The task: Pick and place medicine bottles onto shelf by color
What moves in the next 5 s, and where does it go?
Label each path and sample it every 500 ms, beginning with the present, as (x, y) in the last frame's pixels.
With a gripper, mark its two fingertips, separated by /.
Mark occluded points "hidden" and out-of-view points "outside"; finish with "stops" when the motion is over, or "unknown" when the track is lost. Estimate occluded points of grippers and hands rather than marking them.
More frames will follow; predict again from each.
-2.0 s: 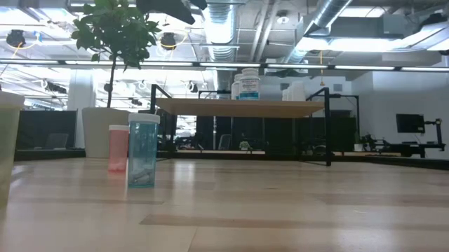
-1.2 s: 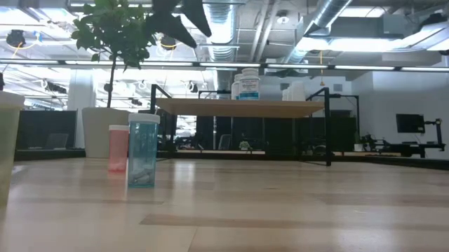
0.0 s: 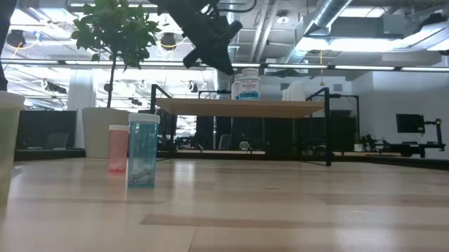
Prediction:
robot's left gripper: (231, 73)/(231, 73) (234, 82)/(234, 82) (230, 87)/(230, 87) (235, 81)/(235, 81) (236, 81)/(236, 81) (232, 81)/(232, 81) (233, 83)/(233, 83) (233, 87)/(233, 87) (234, 88)/(234, 88) (235, 81)/(235, 81) (245, 71)/(245, 71)

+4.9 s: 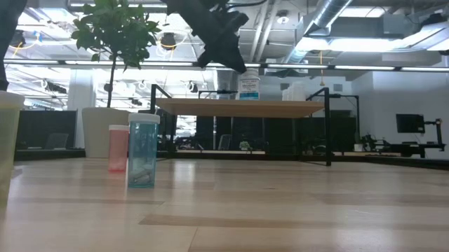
robot's left gripper: (244, 71)/(244, 71) (253, 62)/(253, 62) (276, 42)/(276, 42) (273, 59)/(273, 59) (255, 70)/(255, 70) (261, 68)/(261, 68) (266, 59)/(266, 59) outside outside outside outside
robot's right gripper: outside outside outside outside outside outside outside outside (265, 41)/(265, 41) (248, 70)/(248, 70) (253, 75)/(254, 75)

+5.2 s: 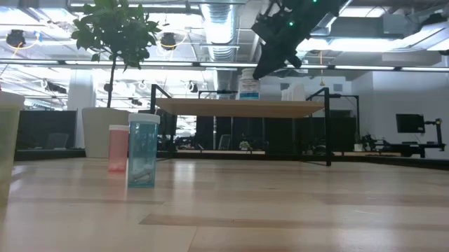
robot's left gripper: outside outside outside outside (118, 3)/outside (98, 74)/(92, 67) (95, 120)/(86, 118) (105, 147)/(95, 148) (113, 156)/(106, 157) (118, 153)/(110, 154) (130, 145)/(123, 144)
robot's right gripper: (255, 77)/(255, 77) (262, 75)/(262, 75) outside outside outside outside stops

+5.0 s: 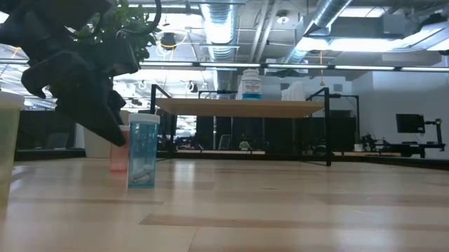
pink pill bottle: (120, 148) (138, 130) (191, 63) (210, 75) (209, 86) (208, 88) (210, 92) (213, 96) stops
robot's left gripper: (130, 145)/(123, 144) (144, 125)/(142, 124) (198, 37)/(201, 34) (212, 77)/(215, 76) (207, 84)/(210, 84) (209, 85)/(212, 85) (209, 88)/(212, 88) (213, 92)/(216, 92) (216, 96)/(219, 96) (214, 96)/(219, 96) (218, 84)/(224, 83)

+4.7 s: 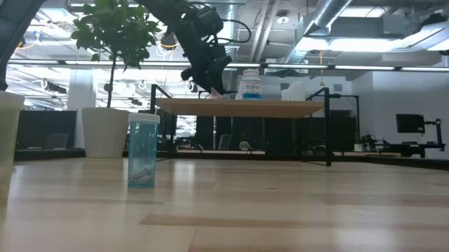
robot's left gripper: (215, 95)/(221, 94) (217, 74)/(224, 73) (226, 52)/(233, 48) (222, 38)/(227, 31) (197, 24)/(201, 15) (170, 12)/(168, 4) (150, 42)/(147, 31) (151, 65)/(145, 53) (159, 86)/(151, 71) (154, 80)/(138, 69) (137, 124)/(115, 118)

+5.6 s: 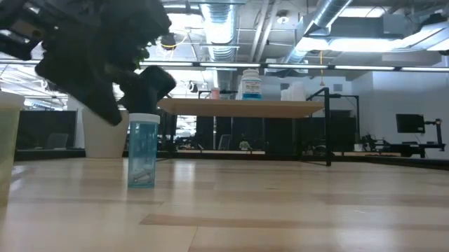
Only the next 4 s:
blue pill bottle: (142, 150) (142, 150) (142, 150) (142, 150) (142, 150) (148, 143) (189, 80) (217, 27) (216, 62)
robot's left gripper: (153, 132)/(118, 125) (162, 133)/(125, 127) (161, 139)/(123, 137) (168, 127)/(129, 120) (161, 128)/(133, 124) (158, 128)/(138, 124) (197, 65)/(191, 56) (233, 12)/(231, 6) (218, 54)/(218, 52)

